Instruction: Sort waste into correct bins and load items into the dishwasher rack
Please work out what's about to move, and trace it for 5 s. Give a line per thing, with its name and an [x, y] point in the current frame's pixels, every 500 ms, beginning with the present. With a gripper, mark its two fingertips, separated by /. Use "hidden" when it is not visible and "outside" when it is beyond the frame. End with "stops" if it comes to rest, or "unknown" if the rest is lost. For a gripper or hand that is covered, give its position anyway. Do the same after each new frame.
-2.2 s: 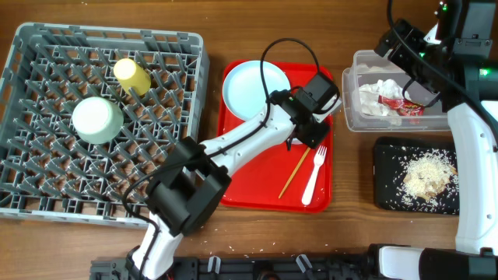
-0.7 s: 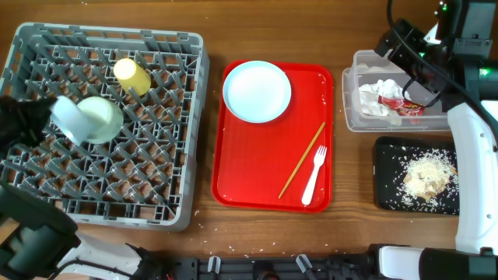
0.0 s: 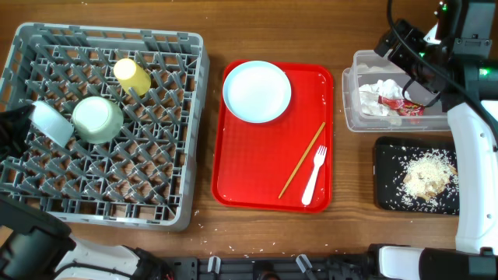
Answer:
light blue bowl: [52, 123] [48, 141] [43, 152] [44, 152] [47, 159] stops
wooden chopstick: [302, 160] [302, 160] [302, 160] [302, 160] [302, 160] [302, 160] [302, 160] [300, 159] [294, 158] [218, 113] hidden
robot's left gripper: [33, 106]/[33, 106] [23, 142]/[13, 130] [15, 158]/outside [50, 129]/[50, 129] [29, 156]/[29, 156] [216, 97]/[246, 89] [289, 146]/[316, 164] [291, 151]/[306, 161] [299, 153]/[299, 153] [223, 92]/[224, 92] [162, 85]/[196, 87]

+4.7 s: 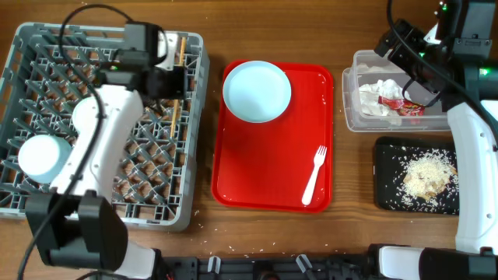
white plastic fork: [314, 175] hidden hidden hidden hidden [166, 87] [172, 95] [183, 108] [185, 110] hidden hidden
light blue plate: [257, 92] [257, 92] [257, 92] [257, 92] [257, 92] [257, 92] [257, 92] [257, 92] [257, 92] [243, 88] [197, 85]
robot's left gripper: [181, 83]/[181, 83] [171, 90]/[200, 88] [282, 148]/[310, 154] [305, 169]/[321, 175] [311, 167]/[312, 167] [205, 87]/[206, 87] [174, 83]/[186, 84] [206, 76]/[223, 78] [277, 108]/[297, 123] [283, 109]/[283, 110] [172, 71]/[172, 71]

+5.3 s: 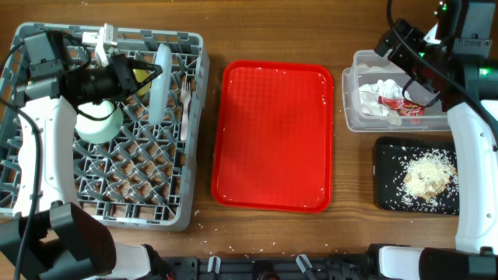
light blue plate: [160, 84] [164, 92] [161, 96] [155, 95] [157, 94] [165, 95] stops
robot's left gripper: [161, 70]/[161, 70] [142, 75]/[155, 65] [193, 97]/[193, 97] [143, 77]/[144, 77] [137, 90]/[146, 87] [138, 121]/[158, 114] [140, 188]/[181, 180] [162, 148]/[198, 154] [142, 144]/[181, 149] stops
robot's right gripper: [383, 38]/[418, 63] [383, 38]/[418, 63] [383, 38]/[418, 63] [383, 38]/[418, 63] [383, 38]/[418, 63] [383, 38]/[418, 63] [382, 38]/[418, 63] [382, 38]/[418, 63] [382, 38]/[418, 63] [382, 38]/[418, 63] [413, 36]/[453, 64]

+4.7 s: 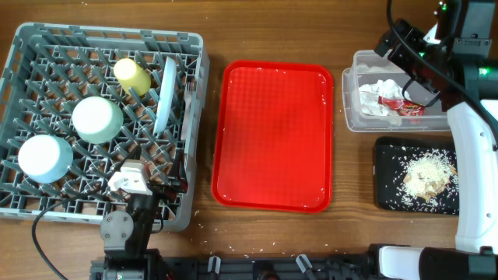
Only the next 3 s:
robot's right gripper: [382, 38]/[418, 63] [410, 70]/[452, 90] [372, 133]/[410, 138] [363, 140]/[403, 142] stops

